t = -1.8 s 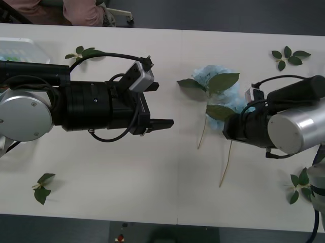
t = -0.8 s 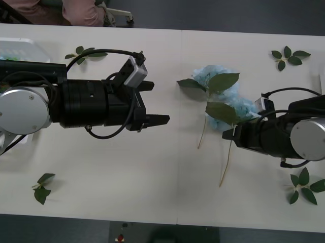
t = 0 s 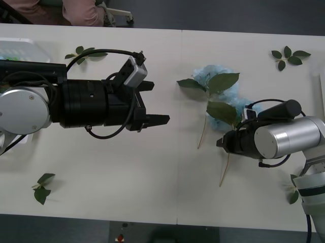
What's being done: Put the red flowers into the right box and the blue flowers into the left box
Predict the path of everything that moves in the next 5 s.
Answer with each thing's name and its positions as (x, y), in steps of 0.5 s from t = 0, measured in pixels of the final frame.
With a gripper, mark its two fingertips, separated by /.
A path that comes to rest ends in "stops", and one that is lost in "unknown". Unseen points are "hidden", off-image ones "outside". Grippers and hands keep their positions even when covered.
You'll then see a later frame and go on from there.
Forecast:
blue hydrangea flower: (233, 126) (233, 125) (234, 113) (239, 71) (232, 42) (218, 36) (213, 33) (213, 33) (212, 33) (208, 30) (205, 27)
robot's left gripper: (167, 117)/(154, 88) (167, 117)/(154, 88) (167, 117)/(154, 88) (167, 117)/(154, 88) (167, 117)/(153, 88) (167, 127)/(154, 101) (136, 104)/(132, 92) (193, 102)/(182, 96) (199, 94)/(194, 93) (199, 92)/(199, 92) (198, 91)/(198, 91)
robot's right gripper: (219, 144)/(244, 149) (224, 147)/(233, 149) (229, 137)/(229, 137) (229, 99)/(229, 99) (215, 72)/(215, 72) (197, 62)/(197, 62) (198, 62)/(198, 62) (198, 62)/(198, 62) (198, 62)/(198, 62) (200, 60)/(198, 62) (203, 57)/(195, 64)

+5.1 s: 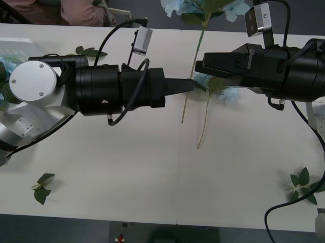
blue hydrangea flower: (204, 26) (77, 16) (2, 33) (10, 61) (17, 83) stops
blue hydrangea flower: (211, 93) (211, 93) (211, 93) (211, 93) (211, 93) (211, 93) (211, 94) (212, 93) (212, 82) (215, 51) (217, 20)
robot's left gripper: (192, 85)/(192, 85) (75, 67)/(75, 67) outside outside outside outside (61, 77)/(44, 71) (142, 101)/(127, 83) (148, 114)/(137, 88) (160, 120)/(149, 94) (155, 112)/(145, 94)
robot's right gripper: (203, 57)/(195, 64) (205, 61)/(200, 67) (224, 72)/(235, 81) (218, 91)/(241, 99) (215, 100)/(241, 104) (205, 101)/(230, 104) (200, 109)/(223, 110) (212, 109)/(213, 109) (207, 95)/(207, 95) (218, 65)/(218, 65) (207, 34)/(207, 34)

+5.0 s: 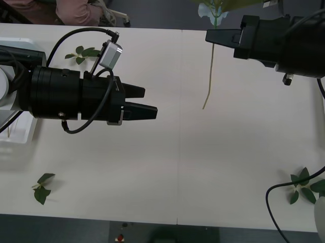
blue hydrangea flower: (217, 20) (211, 14) (211, 14) (211, 14) (211, 13) (193, 9) (114, 10) (18, 40) hidden (11, 112) (11, 112)
robot's left gripper: (155, 112)/(145, 94) (169, 82)/(159, 71) (196, 72)/(183, 71) (220, 74)/(209, 74) (214, 74)/(214, 74) (211, 74)/(211, 74) (120, 48)/(120, 48) outside outside outside outside
robot's right gripper: (207, 34)/(207, 34) (200, 24)/(200, 24) (200, 24)/(200, 24) (200, 24)/(200, 24) (200, 24)/(200, 24) (200, 18)/(200, 29) (200, 18)/(200, 30) (219, 44)/(228, 45) (268, 82)/(278, 67) (303, 100)/(309, 75) (313, 103)/(315, 77)

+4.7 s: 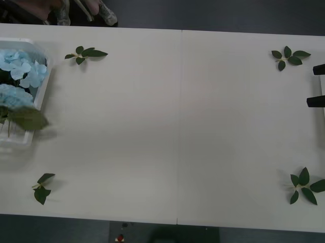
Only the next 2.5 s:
robot's left gripper: outside outside (39, 80)/(26, 75) (131, 94)/(120, 78) (143, 109)/(134, 87) (141, 109)/(133, 87)
robot's right gripper: (309, 100)/(314, 72) (314, 103)/(316, 78) (317, 102)/(319, 78) stops

